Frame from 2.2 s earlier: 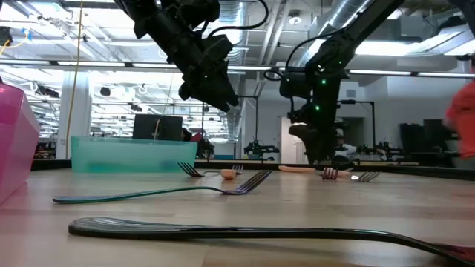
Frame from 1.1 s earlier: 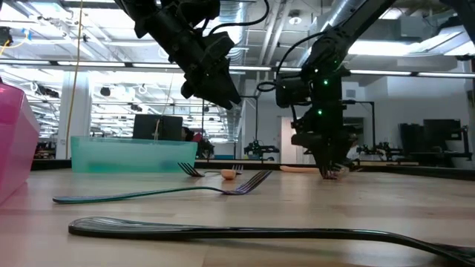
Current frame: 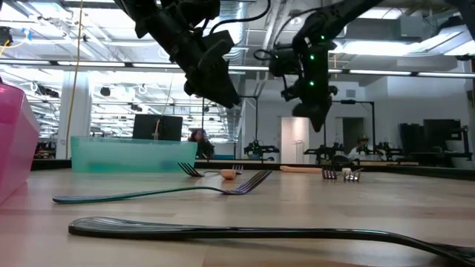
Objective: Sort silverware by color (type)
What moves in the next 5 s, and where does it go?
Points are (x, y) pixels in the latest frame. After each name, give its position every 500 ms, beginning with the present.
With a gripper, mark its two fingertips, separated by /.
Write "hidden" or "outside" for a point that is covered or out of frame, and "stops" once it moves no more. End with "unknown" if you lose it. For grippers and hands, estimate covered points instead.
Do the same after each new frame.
peach-handled fork: (350, 175) (350, 175) (350, 175) (350, 175) (350, 175) (349, 175) (349, 175) (346, 175) (340, 174) (328, 174) (321, 174)
peach-handled fork: (319, 170) (319, 170) (319, 170) (318, 170) (317, 171) (320, 172) (324, 173) (318, 173) (304, 173) (268, 172) (246, 171)
copper metal fork: (330, 174) (330, 174) (330, 174) (330, 174) (330, 174) (331, 174) (332, 174) (331, 175) (327, 175) (305, 176) (292, 176)
robot's left gripper: (232, 108)/(237, 105) (231, 109)/(237, 105) (230, 109)/(236, 106) (230, 110)/(236, 107) (230, 110)/(236, 107) (227, 113)/(231, 109) (224, 98)/(227, 92) (222, 96)/(224, 89) (223, 94)/(226, 87) (224, 93)/(227, 86) (234, 84)/(233, 77)
robot's right gripper: (318, 130)/(319, 129) (335, 157)/(335, 157) (283, 147)/(283, 147) (306, 154)/(306, 154) (311, 171)/(311, 171) (275, 165)/(275, 164) (326, 148)/(326, 148) (354, 157)/(355, 156) (328, 175)/(328, 174) (290, 165)/(290, 165) (302, 64)/(302, 64)

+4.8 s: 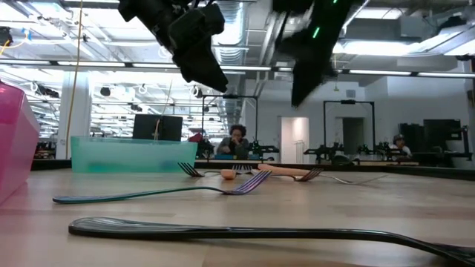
peach-handled fork: (321, 174) (321, 174) (321, 174) (321, 174) (322, 174) (323, 174) (325, 174) (333, 175) (332, 175) (319, 159) (259, 79)
robot's left gripper: (224, 92)/(225, 87) (237, 90)/(236, 83) (229, 68)/(226, 58) (210, 19)/(204, 6) (190, 16)/(186, 3) (190, 18)/(187, 5) stops
robot's right gripper: (295, 107)/(296, 107) (307, 59)/(309, 61) (278, 125)/(283, 125) (278, 162)/(282, 159) (281, 167)/(284, 165) (280, 166)/(281, 166) (284, 161)/(287, 160) (315, 171)/(313, 169) (322, 181)/(323, 179) (308, 170)/(309, 169) (246, 52)/(248, 54)

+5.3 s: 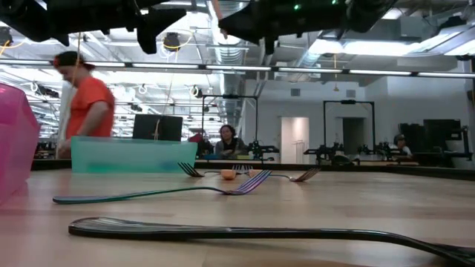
peach-handled fork: (223, 31) (208, 34) (192, 37) (188, 38) (187, 34) (124, 35) hidden hidden hidden hidden hidden
robot's left gripper: (187, 13)/outside (192, 24)/(189, 9) (192, 25)/(190, 11) (192, 23)/(191, 20) (194, 23)/(194, 20) (169, 23)/(167, 20) outside outside outside outside outside
robot's right gripper: (223, 24)/(224, 27) (187, 21)/(188, 24) (185, 21)/(187, 25) (185, 21)/(187, 27) (201, 28)/(205, 43) (257, 69)/(256, 79) (267, 85)/(265, 93) (265, 83)/(263, 92) (266, 83)/(263, 92) (268, 85)/(265, 93) (264, 82)/(262, 90)

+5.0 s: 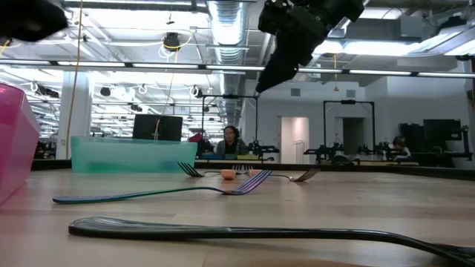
peach-handled fork: (246, 171) (246, 171) (246, 171) (246, 171) (250, 170) (264, 167) (255, 170) (247, 173) stops
copper metal fork: (289, 176) (289, 176) (289, 176) (289, 176) (293, 176) (309, 176) (309, 176) (309, 176) (309, 176) (308, 176) (296, 156)
robot's right gripper: (264, 82)/(262, 90) (243, 124)/(254, 127) (247, 144)/(262, 143) (243, 161)/(259, 159) (249, 171)/(260, 170) (250, 160)/(255, 160) (278, 169)/(281, 164) (282, 156)/(285, 153) (293, 177)/(296, 174) (297, 188)/(298, 187) (281, 168)/(281, 168)

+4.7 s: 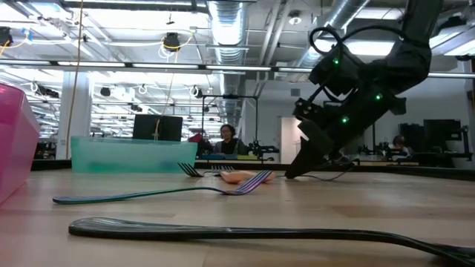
copper metal fork: (308, 176) (288, 142) (256, 74) (235, 31) (231, 12) (231, 11) (231, 12) (231, 13) (229, 18) (225, 24) (220, 29)
robot's left gripper: outside outside (134, 13)/(140, 2) (164, 13)/outside (192, 8)/outside (213, 3)/outside outside outside outside (225, 10)/(225, 10) (226, 28)/(226, 27)
robot's right gripper: (296, 186)/(297, 186) (271, 146)/(271, 146) (248, 73)/(248, 73) (231, 24)/(232, 25) (225, 5)/(225, 6) outside outside/(224, 1) (224, 0)/(224, 1) (223, 3)/(224, 8) (221, 1)/(224, 17) (220, 31)/(225, 43)

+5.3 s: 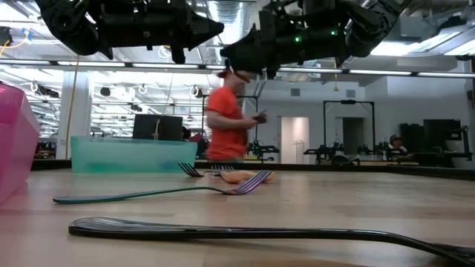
copper metal fork: (217, 31) (198, 50) (171, 82) (152, 116) (145, 152) (154, 159) (156, 163) stops
teal plastic bin: (134, 155) (134, 155) (134, 155) (134, 155) (134, 155) (142, 156) stops
robot's left gripper: (225, 29)/(225, 28) (209, 42)/(210, 41) (177, 90)/(177, 90) (153, 113)/(153, 113) (144, 151)/(144, 151) (161, 155)/(162, 156) (167, 154)/(167, 154) (167, 154)/(169, 155) (172, 130)/(175, 128) (180, 65)/(181, 57) (179, 48)/(179, 38)
robot's right gripper: (222, 48)/(227, 58) (229, 76)/(234, 83) (230, 79)/(235, 86) (232, 87)/(237, 94) (232, 89)/(238, 96) (233, 90)/(238, 97) (233, 90)/(238, 97) (234, 93)/(240, 100) (236, 98)/(243, 105) (237, 100)/(245, 103) (213, 107)/(218, 104)

